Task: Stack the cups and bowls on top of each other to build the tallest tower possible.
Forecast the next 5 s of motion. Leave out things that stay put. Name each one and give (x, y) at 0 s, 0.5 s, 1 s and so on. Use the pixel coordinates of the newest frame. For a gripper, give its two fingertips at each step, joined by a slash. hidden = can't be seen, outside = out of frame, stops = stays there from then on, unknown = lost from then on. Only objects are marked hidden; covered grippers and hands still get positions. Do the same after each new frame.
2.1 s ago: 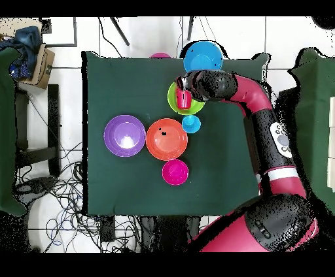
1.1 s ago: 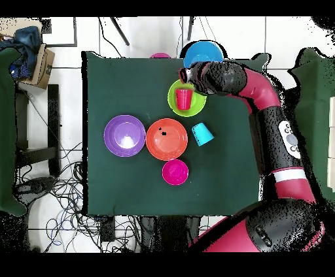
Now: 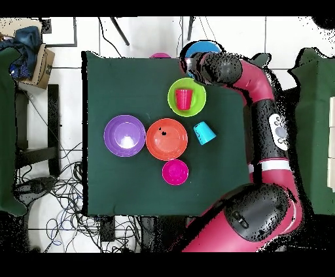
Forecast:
blue bowl: (203, 59) (203, 59) (205, 58) (208, 56) (209, 55) (211, 56) (215, 58) (215, 66) (206, 75) (200, 81) (198, 83)
green bowl: (187, 97) (187, 97) (186, 98) (186, 98) (186, 98) (186, 98) (186, 98) (185, 100) (180, 105) (176, 110) (177, 110)
red cup: (184, 99) (184, 99) (183, 100) (183, 100) (183, 100) (183, 100) (183, 100) (182, 102) (179, 107) (175, 111) (178, 112)
orange bowl: (166, 139) (166, 139) (166, 139) (166, 139) (166, 139) (166, 139) (166, 139) (166, 139) (166, 142) (164, 147) (164, 147)
small pink bowl: (175, 172) (175, 172) (175, 172) (175, 172) (175, 172) (175, 172) (175, 172) (175, 172) (176, 174) (177, 179) (177, 179)
gripper: (182, 59)/(192, 58) (182, 65)/(191, 64) (183, 68)/(192, 67) (187, 63)/(193, 62) (188, 62)/(194, 62) (189, 64)/(196, 64) (199, 63)/(200, 63) (197, 69)/(197, 69) (189, 79)/(189, 79) (185, 86)/(185, 86) (182, 89)/(182, 89)

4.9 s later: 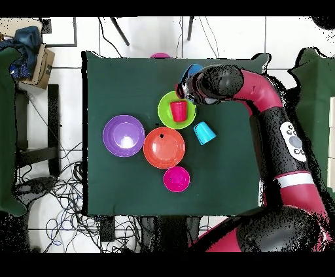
blue bowl: (198, 83) (197, 83) (194, 87) (189, 93) (176, 97) (170, 103) (166, 107) stops
gripper: (182, 88)/(182, 88) (181, 89)/(181, 89) (177, 93)/(177, 93) (172, 100)/(172, 100) (162, 105)/(162, 105) (154, 107)/(155, 107) (148, 117)/(156, 111) (147, 119)/(155, 114) (150, 117)/(152, 116) (151, 120)/(152, 119) (154, 122)/(155, 121)

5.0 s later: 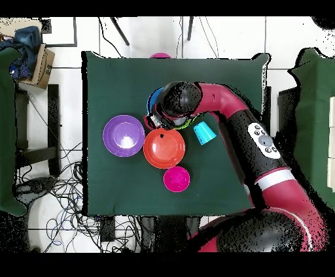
blue bowl: (167, 107) (169, 111) (171, 113) (174, 112) (178, 104) (191, 105) (187, 100) (186, 101) (184, 103) (182, 97) (181, 95)
gripper: (154, 122)/(155, 121) (163, 126)/(164, 125) (168, 128)/(168, 127) (169, 127)/(170, 126) (175, 120)/(175, 120) (178, 111)/(178, 111) (176, 112)/(176, 112) (173, 112)/(173, 112) (168, 112)/(168, 112) (163, 108)/(166, 106) (159, 105)/(168, 99)

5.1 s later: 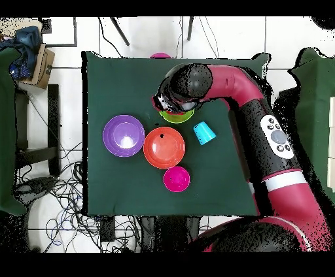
gripper: (159, 104)/(168, 98) (158, 101)/(167, 96) (149, 100)/(159, 95) (138, 101)/(148, 95) (116, 109)/(126, 103) (115, 112)/(124, 105) (127, 120)/(135, 114) (140, 128)/(148, 122) (137, 126)/(144, 120) (128, 126)/(135, 120) (124, 123)/(131, 117)

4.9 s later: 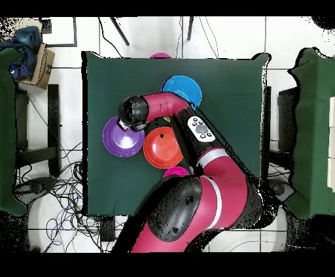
purple bowl: (124, 136) (123, 136) (123, 136) (120, 134) (118, 132) (119, 120) (120, 108) (124, 97) (129, 90) (138, 87) (156, 84)
gripper: (124, 124)/(131, 118) (124, 123)/(131, 117) (127, 121)/(128, 120) (127, 120)/(129, 120) (128, 119)/(128, 119) (132, 107)/(132, 107) (136, 97)/(136, 97) (141, 85)/(141, 85) (147, 79)/(147, 79) (157, 79)/(157, 79) (177, 77)/(177, 77)

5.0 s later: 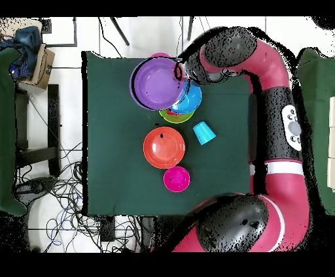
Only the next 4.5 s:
blue bowl: (181, 95) (181, 95) (181, 95) (180, 94) (175, 94) (170, 97) (171, 97) (172, 95) (170, 96) (170, 97)
purple bowl: (158, 84) (167, 84) (170, 86) (168, 89) (167, 92) (165, 96) (166, 95) (169, 91) (167, 93) (166, 93)
gripper: (180, 76)/(180, 76) (189, 77)/(189, 77) (188, 80)/(188, 80) (187, 83)/(187, 83) (185, 89)/(185, 89) (183, 90)/(183, 90) (183, 91)/(185, 90) (181, 93)/(190, 90) (178, 94)/(187, 91) (177, 94)/(186, 90)

